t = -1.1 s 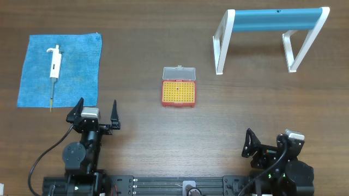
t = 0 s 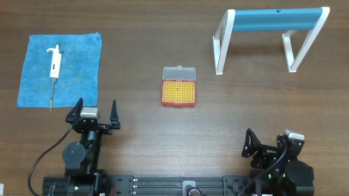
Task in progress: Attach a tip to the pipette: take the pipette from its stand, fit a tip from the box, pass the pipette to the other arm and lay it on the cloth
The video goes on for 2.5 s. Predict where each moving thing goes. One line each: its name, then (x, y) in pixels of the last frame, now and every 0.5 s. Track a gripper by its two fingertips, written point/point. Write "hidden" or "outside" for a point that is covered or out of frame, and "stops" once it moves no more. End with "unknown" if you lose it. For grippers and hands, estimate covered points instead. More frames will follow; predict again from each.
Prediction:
robot's right gripper: (250, 130)/(277, 136) (256, 97)/(289, 99) (248, 100)/(278, 101) stops

